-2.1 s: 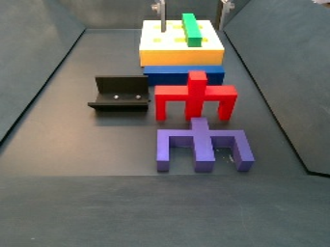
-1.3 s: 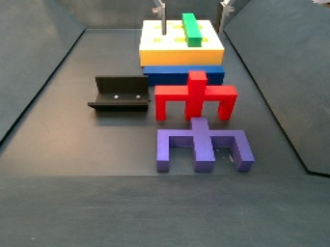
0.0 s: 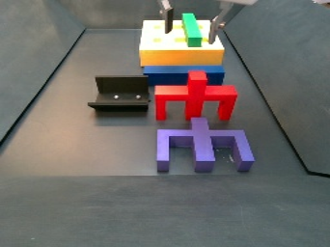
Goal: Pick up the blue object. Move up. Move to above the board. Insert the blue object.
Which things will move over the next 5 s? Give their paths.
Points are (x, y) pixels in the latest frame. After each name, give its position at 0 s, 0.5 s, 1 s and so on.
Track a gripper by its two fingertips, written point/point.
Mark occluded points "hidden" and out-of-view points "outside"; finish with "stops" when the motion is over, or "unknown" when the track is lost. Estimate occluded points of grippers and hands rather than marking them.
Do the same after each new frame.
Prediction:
gripper: (168, 31)/(209, 40) (172, 37)/(201, 49) (176, 43)/(194, 58) (181, 53)/(188, 70) (185, 61)/(191, 78) (188, 63)/(191, 80) (188, 67)/(191, 84) (189, 71)/(190, 79) (190, 72)/(191, 80) (188, 73)/(190, 81) (186, 68)/(187, 76)

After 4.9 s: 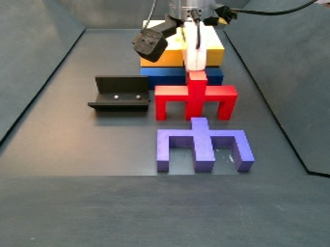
blue rectangular bar: (182, 77) (182, 54) hidden hidden hidden hidden hidden hidden hidden (159, 1) (162, 16)
gripper: (186, 72)/(187, 79) (188, 45)/(190, 52) outside outside outside outside outside outside outside outside (154, 10)/(167, 10)

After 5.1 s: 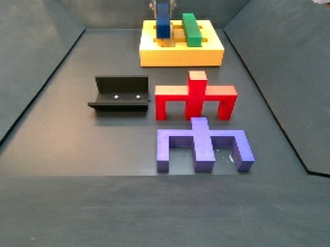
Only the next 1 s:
blue rectangular bar: (163, 20) (168, 29) (168, 31)
gripper: (156, 16)/(168, 15) (160, 24)/(172, 24) (161, 26)/(172, 25)

